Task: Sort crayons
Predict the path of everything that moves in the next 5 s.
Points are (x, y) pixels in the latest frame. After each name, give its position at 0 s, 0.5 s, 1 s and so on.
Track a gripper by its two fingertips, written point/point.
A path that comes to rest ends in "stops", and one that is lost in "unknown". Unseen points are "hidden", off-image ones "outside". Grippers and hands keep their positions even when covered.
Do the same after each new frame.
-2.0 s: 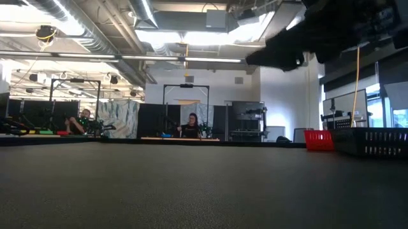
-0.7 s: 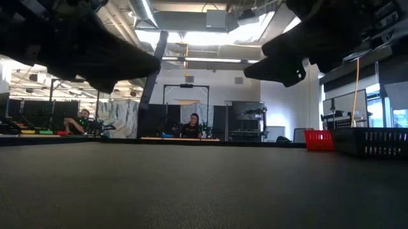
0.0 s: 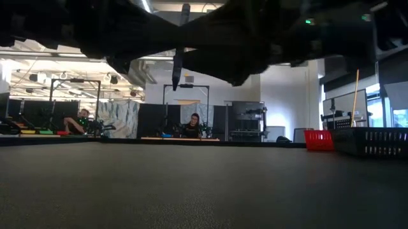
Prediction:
purple crayon: (180, 46) (183, 41) (182, 44) (198, 66) (282, 51) (313, 73) (345, 95) (362, 98) (379, 101) hidden hidden
left gripper: (186, 33)/(184, 38) (188, 29)/(186, 34) (189, 30)/(187, 35) (182, 23)/(182, 39) (175, 27)/(175, 43) (177, 36)/(177, 52) (179, 45)/(179, 60) stops
right gripper: (173, 59)/(178, 30) (163, 55)/(172, 31) (161, 56)/(163, 50) (180, 85)/(180, 78) (272, 66)/(273, 62) (308, 86)/(310, 83) (344, 106)/(347, 104) (360, 109)/(364, 108) (377, 113)/(381, 111) outside outside

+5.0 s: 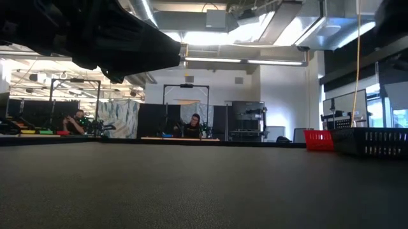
left gripper: (180, 45)/(180, 61) (180, 45)/(180, 61) (181, 45)/(180, 61) (169, 47)/(166, 59) (148, 51)/(143, 57) outside outside outside outside outside outside
right gripper: outside outside outside outside (319, 78)/(309, 67) (279, 88)/(271, 78) (246, 97)/(240, 87) stops

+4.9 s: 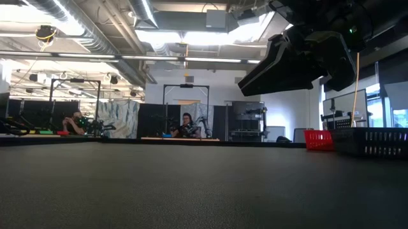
dark crayon: hidden hidden hidden hidden (136, 16) (159, 15) (165, 10) (196, 28) (250, 34) (302, 27) hidden
left gripper: outside outside outside outside outside outside outside outside (137, 33)/(138, 44) (123, 61)/(129, 75) (128, 59)/(133, 73)
right gripper: (245, 95)/(238, 85) (244, 94)/(238, 85) (243, 91)/(236, 82) (221, 65)/(220, 52) (194, 33)/(200, 15) (167, 11)/(182, 0) (163, 1)/(167, 0) (183, 34)/(185, 30) (234, 49)/(234, 44) (292, 43)/(292, 39) outside

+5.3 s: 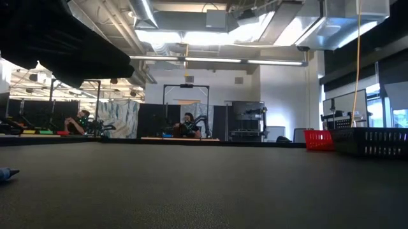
blue crayon: (6, 173) (6, 173) (6, 173) (6, 173) (6, 173) (6, 173) (7, 174) (8, 174) (31, 176) (40, 84) (81, 7)
left gripper: (129, 59)/(133, 72) (129, 59)/(133, 72) (162, 12)/(171, 25) outside outside outside outside outside outside outside outside
right gripper: outside outside outside outside outside (265, 113)/(258, 99) (263, 109)/(257, 97) (261, 106)/(255, 95) (255, 109)/(249, 98) (234, 75)/(230, 67) (201, 15)/(204, 10)

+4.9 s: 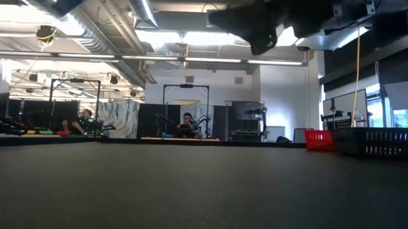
blue crayon: (68, 5) (136, 15) hidden hidden hidden hidden hidden hidden hidden hidden hidden
right gripper: (208, 19)/(210, 13) (175, 0)/(182, 0) (194, 0)/(198, 0) (213, 0)/(215, 0) outside outside outside outside (306, 23)/(302, 18) (259, 63)/(256, 57) (257, 64)/(252, 58)

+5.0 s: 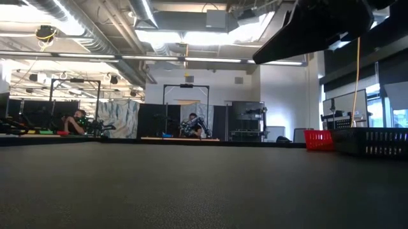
red crayon: hidden hidden hidden (114, 27) (187, 24) (231, 51) (268, 76) (292, 97) (316, 119) hidden hidden
left gripper: outside outside outside (118, 25)/(111, 38) (187, 22)/(178, 33) (192, 37)/(182, 49) (194, 47)/(183, 59) (192, 49)/(181, 61) (190, 52)/(180, 64) (196, 38)/(191, 48) (178, 44)/(175, 51)
right gripper: (257, 64)/(252, 58) (256, 62)/(251, 56) (251, 52)/(244, 48) (210, 5)/(214, 1) (223, 29)/(221, 9) (235, 49)/(233, 38) (254, 71)/(252, 67) (282, 97)/(283, 93) (310, 122)/(313, 120) (272, 100)/(268, 99) (263, 96)/(260, 95)

